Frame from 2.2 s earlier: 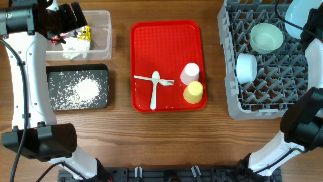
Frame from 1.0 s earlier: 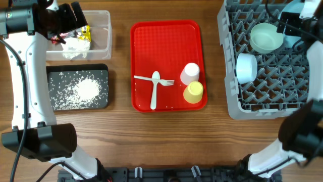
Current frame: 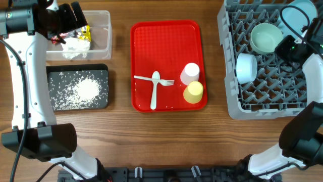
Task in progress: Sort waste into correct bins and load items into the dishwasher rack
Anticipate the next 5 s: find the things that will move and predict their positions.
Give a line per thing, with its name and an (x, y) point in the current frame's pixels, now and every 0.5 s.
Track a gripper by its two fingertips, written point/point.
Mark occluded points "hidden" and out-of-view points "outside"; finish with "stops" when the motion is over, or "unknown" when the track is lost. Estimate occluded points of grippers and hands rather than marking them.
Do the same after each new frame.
pale green bowl: (266, 39) (267, 39) (276, 29) hidden (259, 23) (256, 19) (252, 27) (242, 38) stops
robot's right gripper: (278, 48)/(283, 53) (281, 46)/(283, 48) (292, 36)/(292, 36) outside (267, 17)/(267, 17) (260, 10)/(261, 10) (253, 16)/(259, 10) outside outside (156, 28)/(178, 18) (148, 68)/(170, 60)

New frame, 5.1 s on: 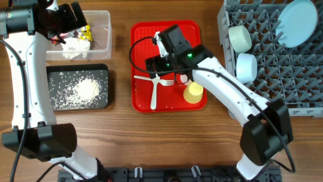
pink cup: (190, 74) (190, 74) (190, 76) (190, 79) (190, 79) (200, 79) (234, 65) (284, 64) (280, 66) (275, 71) (276, 70)
yellow cup: (193, 93) (193, 93) (193, 95) (193, 97) (193, 97) (193, 101) stops
robot's right gripper: (147, 68)/(169, 60) (170, 61)/(189, 59) (180, 68)/(198, 67) (183, 75)/(202, 74) (184, 77)/(199, 76) (189, 74)/(203, 73) (236, 56)/(254, 59) (288, 54)/(304, 63) (276, 58)/(290, 66) (270, 53)/(292, 66) (194, 70)/(219, 68)

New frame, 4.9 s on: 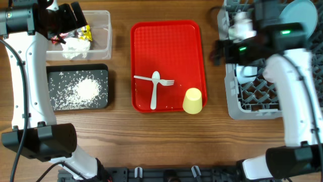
yellow cup: (193, 101) (193, 101) (193, 101) (218, 86) (244, 71) (265, 63) (280, 65) (295, 68) (298, 68) stops
robot's right gripper: (207, 60)/(233, 60) (187, 89)/(211, 87) (181, 100)/(204, 96) (186, 99)/(200, 97) (198, 67)/(214, 65) (294, 62)/(311, 71) (309, 57)/(322, 68) (302, 54)/(322, 72) (214, 33)/(240, 36) (156, 78)/(176, 73) (167, 83)/(176, 81)

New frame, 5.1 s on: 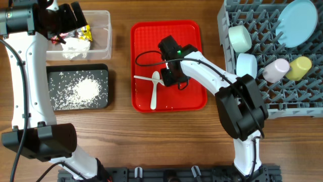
white plastic fork: (154, 80) (158, 69) (161, 67) (165, 69) (182, 69) (211, 67) (286, 91) (273, 106) stops
robot's right gripper: (168, 82)/(175, 80) (174, 73)/(176, 73) (156, 73)/(168, 70) (162, 69)/(169, 67) (176, 78)/(176, 78) (216, 53)/(216, 53) (293, 91)/(294, 98) (282, 60)/(296, 85) (152, 65)/(176, 63) (143, 77)/(165, 78) (147, 86)/(154, 84)

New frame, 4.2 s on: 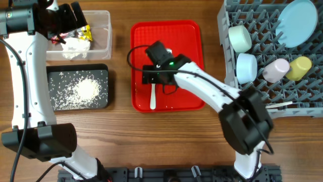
white plastic spoon: (153, 90) (157, 87) (161, 85) (181, 87) (223, 95) (265, 103) (291, 108) (291, 108) hidden hidden hidden
robot's right gripper: (145, 77)/(168, 78) (144, 82)/(165, 81) (150, 84)/(152, 84) (181, 55)/(182, 55) (312, 73)/(313, 75) (294, 86)/(302, 109) (307, 27)/(319, 50) outside/(291, 58) (286, 50)/(254, 82) (265, 103)/(254, 133) (254, 62)/(290, 59)

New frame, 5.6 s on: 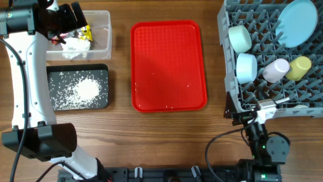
robot's left gripper: (57, 28)/(84, 18) (57, 28)/(84, 18) (57, 28)/(84, 18) (45, 11)/(75, 1) (67, 76)/(95, 72) (67, 92)/(96, 90) (70, 92)/(98, 90) (79, 98)/(104, 95) stops

